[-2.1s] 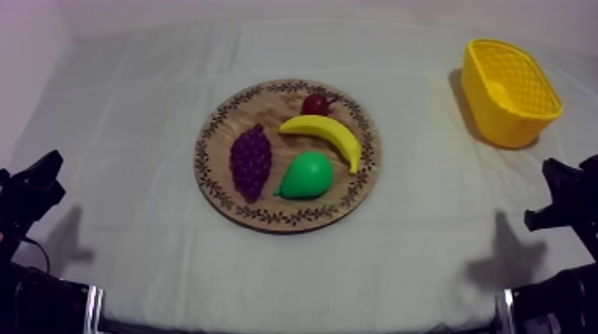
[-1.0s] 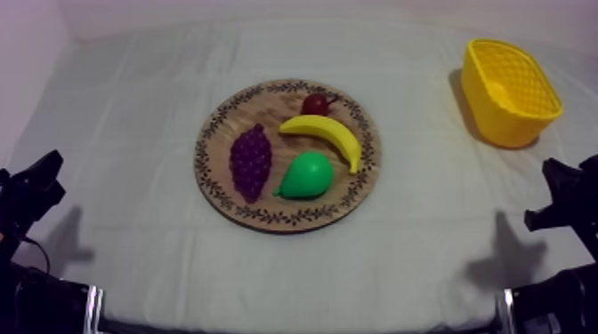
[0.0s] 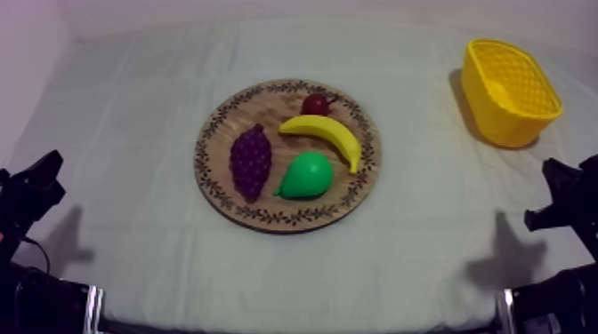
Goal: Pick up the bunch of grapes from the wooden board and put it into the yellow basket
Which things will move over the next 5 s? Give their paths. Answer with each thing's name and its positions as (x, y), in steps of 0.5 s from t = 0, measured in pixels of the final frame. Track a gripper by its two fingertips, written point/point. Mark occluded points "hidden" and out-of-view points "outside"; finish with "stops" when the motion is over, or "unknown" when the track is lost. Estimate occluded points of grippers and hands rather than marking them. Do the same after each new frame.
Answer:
robot's right gripper: (552, 168)/(553, 168) (552, 168)/(553, 168) (548, 159)/(548, 159) (519, 88)/(519, 88) outside outside outside (250, 73)/(253, 73) (223, 96)/(286, 77) (213, 147)/(283, 119) (216, 164)/(277, 139)

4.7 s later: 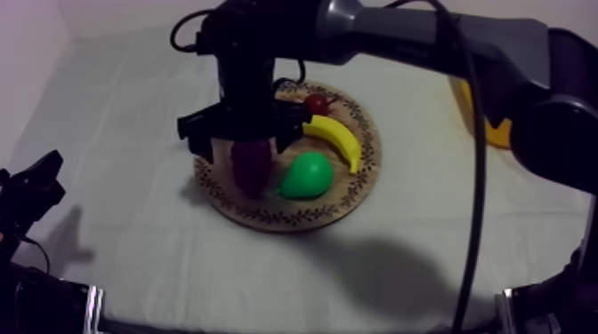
purple bunch of grapes: (250, 162) (250, 158) (250, 153) (270, 106) (384, 25) (493, 4) (528, 41) (519, 82) (510, 95) stops
robot's right gripper: (212, 159)/(278, 132) (218, 164)/(278, 141) (231, 163)/(272, 146) (238, 116)/(283, 97) outside outside (524, 43)/(554, 40) (504, 78)/(535, 77) (497, 70)/(536, 69) (549, 25)/(579, 27) (570, 63)/(591, 63)

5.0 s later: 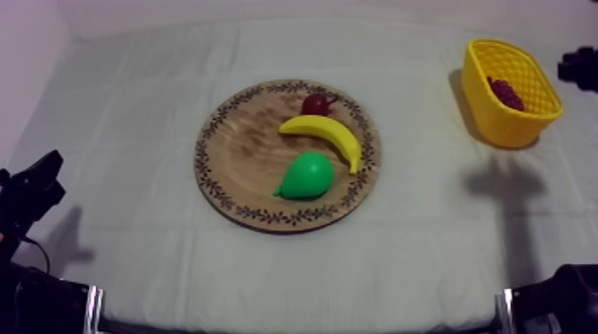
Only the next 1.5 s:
robot's right gripper: (570, 63)/(591, 63) (567, 132)/(578, 130) (555, 171)/(556, 170) (558, 172)/(559, 172)

